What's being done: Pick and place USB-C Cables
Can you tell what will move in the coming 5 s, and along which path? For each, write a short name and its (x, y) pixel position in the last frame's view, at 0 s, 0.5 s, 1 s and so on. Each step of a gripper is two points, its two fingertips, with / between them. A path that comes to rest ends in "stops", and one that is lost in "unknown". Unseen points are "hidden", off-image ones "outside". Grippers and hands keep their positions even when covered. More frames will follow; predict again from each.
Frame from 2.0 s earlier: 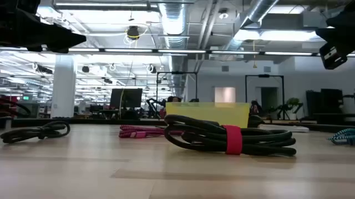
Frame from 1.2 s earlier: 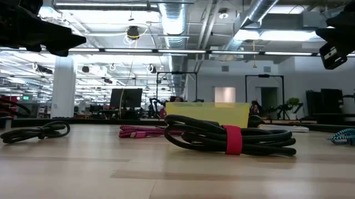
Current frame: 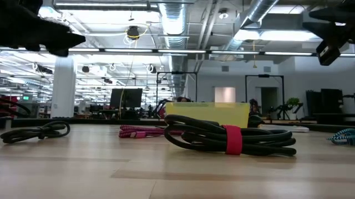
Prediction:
teal braided cable: (347, 137) (347, 137) (347, 137) (347, 137) (347, 137) (347, 137) (347, 137) (315, 101) (275, 57) (235, 13) (201, 4)
robot's left gripper: (83, 38)/(68, 29) (86, 30)/(76, 8) (88, 20)/outside (91, 7)/outside (109, 1)/outside (111, 6)/outside (112, 12)/outside (112, 16)/outside (113, 17)/outside outside outside
robot's right gripper: (310, 15)/(303, 25) (307, 14)/(301, 25) (295, 3)/(291, 13) outside/(283, 1) (299, 57)/(298, 60) outside/(347, 108) outside/(350, 138) outside (327, 130)/(326, 130) outside outside

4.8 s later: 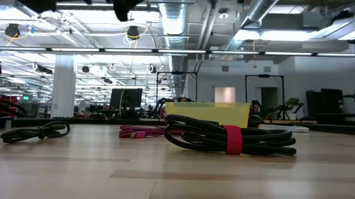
teal braided cable: (212, 2) (184, 7) (179, 7) (178, 9) (179, 9) (181, 13) (182, 21) (195, 47) (202, 78) (203, 94) hidden
robot's left gripper: outside outside outside outside outside outside (183, 9)/(183, 9) (197, 37)/(197, 37) (204, 89)/(204, 89) (199, 102)/(199, 102) (198, 103)/(198, 104)
robot's right gripper: outside outside outside outside outside (173, 1)/(174, 10) (188, 11)/(190, 23) (244, 29)/(242, 40) (259, 32)/(257, 42) stops

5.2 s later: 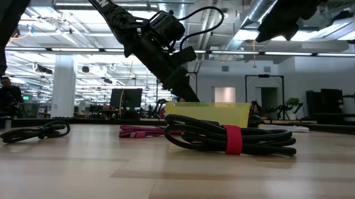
robot's left gripper: (197, 103)/(199, 104) (186, 35)/(187, 30) (133, 14)/(133, 4) (109, 65)/(113, 58) (93, 44)/(99, 37) (90, 40)/(96, 33) stops
robot's right gripper: (258, 31)/(257, 41) (261, 32)/(259, 44) (230, 50)/(228, 60) (150, 23)/(153, 31) (78, 46)/(83, 53) (50, 79)/(55, 82) (55, 97)/(60, 98) (52, 120)/(56, 119) (56, 119)/(60, 119) (57, 131)/(62, 131) (67, 135)/(67, 135)

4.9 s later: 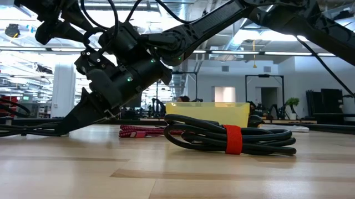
thin black cable: (30, 130) (60, 110) (140, 51) (214, 33) (232, 6) (213, 4) (185, 5) (181, 13) stops
robot's left gripper: (90, 41)/(95, 34) (90, 41)/(96, 34) (91, 39)/(96, 33) (92, 37)/(98, 31) (127, 9)/outside (167, 10)/outside (181, 22)/(180, 10) (181, 20)/(181, 9) (192, 22)/(193, 15) (192, 20)/(192, 18) (192, 23)/(192, 21)
robot's right gripper: (65, 135)/(66, 135) (90, 107)/(90, 108) (158, 48)/(157, 49) (229, 30)/(229, 31) (241, 12)/(240, 15) (226, 8)/(225, 11) (193, 11)/(193, 14) (188, 19)/(187, 21) (188, 19)/(187, 21) (188, 20)/(188, 23) (189, 36)/(189, 47)

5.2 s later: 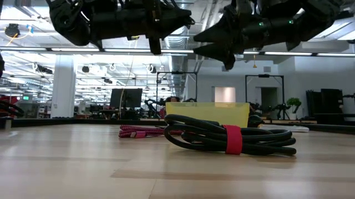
thin black cable: (179, 12) (176, 17) (190, 37) (197, 68) (198, 96) (203, 106) hidden hidden hidden hidden hidden
robot's left gripper: (190, 19)/(191, 17) (186, 27)/(186, 25) (195, 47)/(196, 46) (199, 86)/(200, 86) (196, 111)/(197, 112) (197, 124)/(198, 125) (200, 116)/(206, 120) (208, 98)/(215, 101) (205, 52)/(212, 50) outside outside
robot's right gripper: (193, 38)/(193, 51) (224, 54)/(223, 64) (265, 56)/(262, 67) (273, 65)/(269, 74) (271, 65)/(268, 75) (270, 65)/(267, 75) (271, 65)/(267, 75) (270, 64)/(267, 74) (275, 59)/(271, 69) (280, 42)/(272, 56) (261, 85)/(248, 99)

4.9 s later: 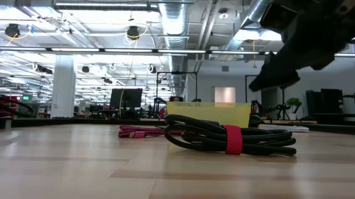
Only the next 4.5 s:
thick black cable with red strap: (229, 137) (230, 138) (227, 137) (221, 134) (209, 57) (223, 35) (216, 6) (202, 7) stops
robot's left gripper: outside outside outside outside outside (127, 17)/(133, 12) (139, 17)/outside (177, 27)/(178, 10) (199, 26)/(200, 8) (202, 22)/(201, 3)
robot's right gripper: (261, 78)/(251, 91) (288, 152)/(257, 150) (274, 154)/(257, 154) (264, 148)/(261, 149) (239, 74)/(237, 75) (247, 49)/(246, 50) (225, 17)/(224, 19) (207, 22)/(207, 24) stops

